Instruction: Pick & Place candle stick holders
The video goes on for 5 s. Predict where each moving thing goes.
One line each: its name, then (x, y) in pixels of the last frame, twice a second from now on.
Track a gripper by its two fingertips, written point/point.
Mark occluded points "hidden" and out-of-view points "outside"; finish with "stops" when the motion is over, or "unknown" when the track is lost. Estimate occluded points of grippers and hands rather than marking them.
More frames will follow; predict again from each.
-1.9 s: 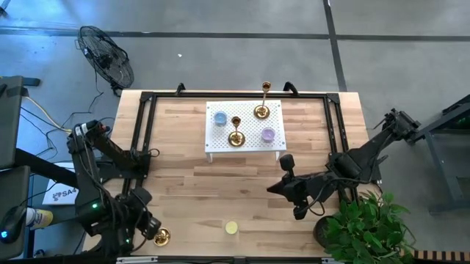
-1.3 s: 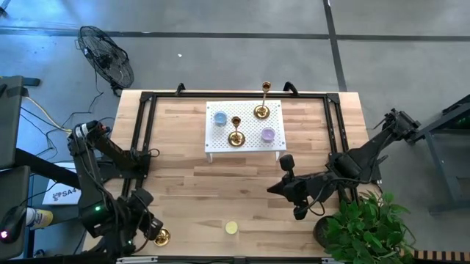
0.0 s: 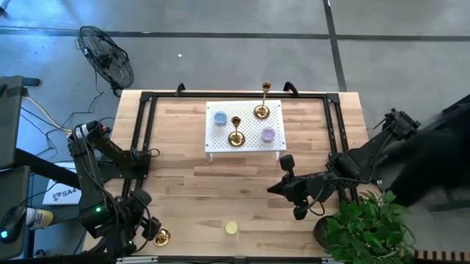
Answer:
robot's left gripper: (139, 212)/(156, 224) (143, 220)/(159, 232) (144, 228)/(160, 239) (139, 234)/(157, 245) (141, 233)/(158, 244) (140, 233)/(158, 244) (146, 229)/(163, 241) (144, 229)/(161, 240) (141, 231)/(159, 242) (147, 230)/(158, 237) (150, 231)/(155, 235)

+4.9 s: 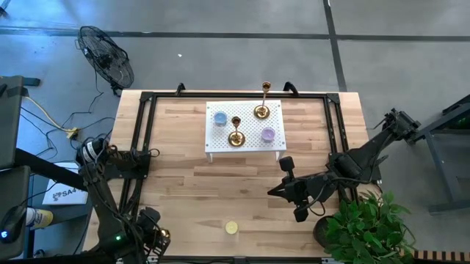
gold candlestick holder: (159, 235) (159, 235) (165, 221) (184, 212) (207, 196) (218, 168) (220, 139) (219, 133) (211, 139) stops
robot's left gripper: (150, 231)/(155, 235) (150, 232)/(156, 236) (159, 216)/(164, 220) (181, 204)/(185, 210) (199, 187)/(202, 194) (208, 153)/(211, 161) (210, 127)/(213, 133) (210, 119)/(213, 124) (207, 126)/(210, 132) (207, 123)/(210, 128) (210, 123)/(213, 129)
robot's right gripper: (268, 193)/(268, 193) (269, 196)/(269, 196) (273, 196)/(273, 196) (283, 193)/(283, 193) (289, 195)/(289, 195) (292, 191)/(292, 191) stops

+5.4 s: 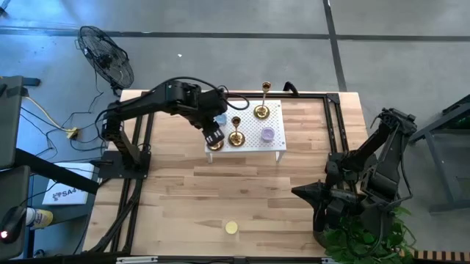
robot's left gripper: (212, 125)/(215, 131) (213, 124)/(217, 129) (212, 122)/(217, 130) (211, 119)/(217, 128) (212, 122)/(218, 131) (208, 125)/(214, 134) (206, 127)/(212, 136) (198, 152)/(202, 162) (196, 184)/(200, 197) (217, 206)/(220, 218) (230, 208)/(233, 222)

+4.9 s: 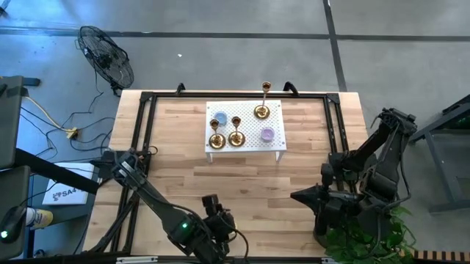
robot's left gripper: (230, 211)/(232, 223) (229, 205)/(232, 225) (231, 219)/(233, 242) (224, 218)/(230, 239) (223, 219)/(230, 238) (230, 219)/(240, 236) (226, 223)/(235, 240) (219, 224)/(228, 241) (222, 221)/(231, 238) (227, 218)/(236, 235) (227, 218)/(235, 235)
robot's right gripper: (291, 195)/(291, 195) (285, 189)/(285, 189) (284, 194)/(284, 194) (284, 201)/(284, 200) (284, 203)/(284, 203) (288, 213)/(288, 213) (295, 223)/(295, 223) stops

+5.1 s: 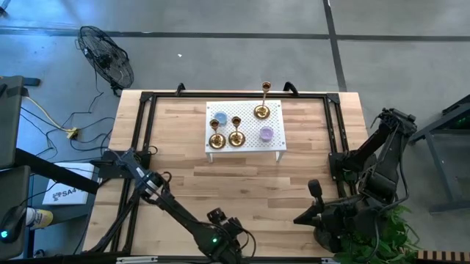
small yellow candle: hidden hidden hidden hidden (250, 222) (266, 226) (264, 224) (264, 219) (264, 215) stops
robot's left gripper: (228, 218)/(236, 234) (231, 217)/(238, 229) (232, 220)/(238, 230) (242, 220)/(247, 232) (250, 213)/(255, 227) (273, 214)/(278, 232) (274, 214)/(278, 231) (272, 208)/(273, 224) (271, 204)/(272, 220) (271, 209)/(270, 224) (274, 198)/(274, 213)
robot's right gripper: (295, 222)/(295, 222) (295, 222)/(295, 222) (295, 222)/(295, 222) (304, 242)/(304, 242) (304, 230)/(304, 230) (299, 219)/(298, 214) (299, 216)/(300, 204) (306, 222)/(300, 208) (293, 214)/(288, 200) (293, 221)/(287, 210) (292, 215)/(286, 205)

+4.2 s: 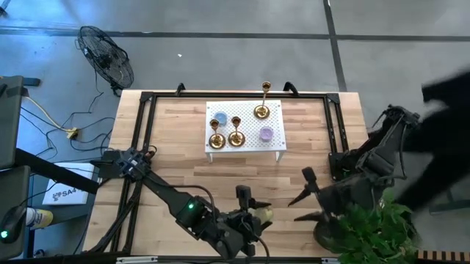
small yellow candle: (263, 215) (264, 213) (266, 212) (266, 209) (261, 205) (257, 200) stops
robot's left gripper: (271, 204)/(272, 220) (268, 206)/(268, 222) (275, 202)/(275, 217) (274, 202)/(273, 217) (273, 200)/(272, 215) (267, 190)/(266, 205) stops
robot's right gripper: (294, 220)/(288, 207) (293, 218)/(287, 207) (288, 212)/(284, 203) (282, 201)/(280, 193) (281, 195)/(281, 187) (278, 189)/(277, 183) (278, 180)/(278, 174) (279, 175)/(281, 168) (284, 164)/(288, 157) (286, 164)/(291, 157) (283, 171)/(287, 163)

